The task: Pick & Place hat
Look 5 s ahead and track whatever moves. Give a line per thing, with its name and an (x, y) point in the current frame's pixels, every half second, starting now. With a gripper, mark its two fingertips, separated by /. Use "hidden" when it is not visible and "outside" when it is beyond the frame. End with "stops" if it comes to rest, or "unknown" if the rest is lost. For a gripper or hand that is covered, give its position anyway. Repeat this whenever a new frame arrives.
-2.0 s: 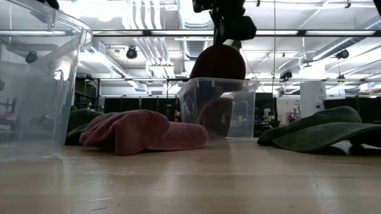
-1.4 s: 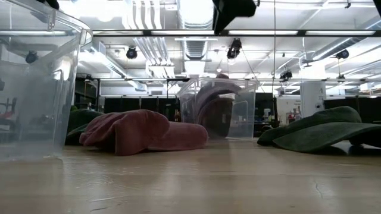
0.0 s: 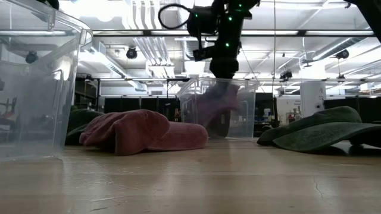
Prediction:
red baseball cap: (216, 102) (217, 102) (216, 109) stops
black robot gripper: (219, 101)/(221, 101) (208, 69)/(210, 69) (214, 97)/(216, 97) (215, 86)/(217, 86) (213, 44)/(215, 44) (218, 45)/(221, 46) (223, 47)/(227, 48) (210, 67)/(219, 75) (203, 94)/(215, 104) (204, 111)/(217, 119) (195, 124)/(208, 132)

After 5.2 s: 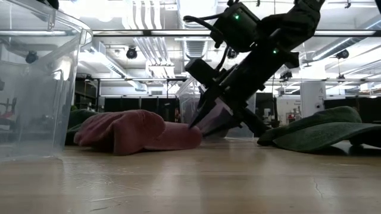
red baseball cap: (138, 133) (138, 132) (130, 133) (128, 132) (108, 131) (97, 132) (86, 132) (78, 132) (82, 129) (125, 112) (136, 85)
clear plastic bin: (39, 81) (39, 81) (39, 81) (39, 81) (39, 81) (33, 80) (24, 80) (20, 80) (17, 80) stops
black robot gripper: (189, 128)/(202, 136) (189, 127)/(201, 136) (180, 119)/(190, 128) (188, 130)/(198, 136) (168, 129)/(176, 137) (153, 124)/(159, 132) (141, 127)/(149, 132) (138, 124)/(143, 128) (141, 109)/(145, 111) (172, 69)/(175, 71) (183, 30)/(186, 32)

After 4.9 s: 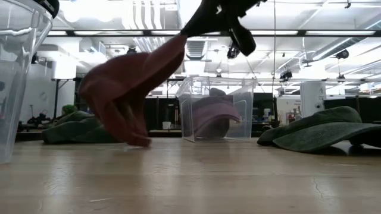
red baseball cap: (131, 91) (170, 47) (209, 28) (218, 26) (217, 32) (214, 42) (212, 52) (215, 61) (217, 68) (217, 70) (217, 72)
black robot gripper: (180, 34)/(183, 36) (206, 6)/(209, 6) outside outside outside outside (227, 9)/(230, 12) (228, 26)/(232, 30) (228, 40)/(233, 44) (219, 40)/(228, 48) (210, 40)/(223, 51)

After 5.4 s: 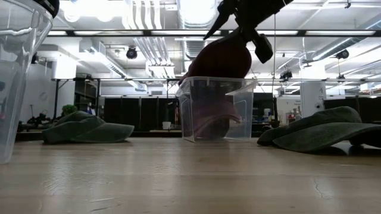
red baseball cap: (217, 74) (217, 74) (216, 78) (215, 83) (215, 84) (215, 84) (215, 84) (215, 84) (215, 84) (215, 84) (215, 87)
black robot gripper: (203, 40)/(219, 54) (203, 43)/(219, 56) (202, 48)/(215, 62) (199, 53)/(210, 67) (198, 55)/(210, 67) (195, 50)/(210, 67) (192, 45)/(211, 67) (194, 0)/(207, 26) (214, 28)/(228, 43) (227, 56)/(242, 63) (218, 77)/(232, 86)

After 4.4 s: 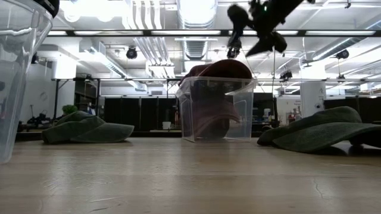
red baseball cap: (215, 84) (213, 85) (221, 95) (221, 102) (217, 103) stops
clear plastic bin: (216, 109) (216, 109) (224, 109) (224, 109) (222, 109) stops
black robot gripper: (230, 51)/(245, 56) (218, 77)/(231, 87) (219, 77)/(236, 81) (208, 86)/(226, 87) (201, 80)/(219, 81) (196, 76)/(214, 77) (204, 52)/(222, 54) (238, 9)/(256, 24) outside outside outside

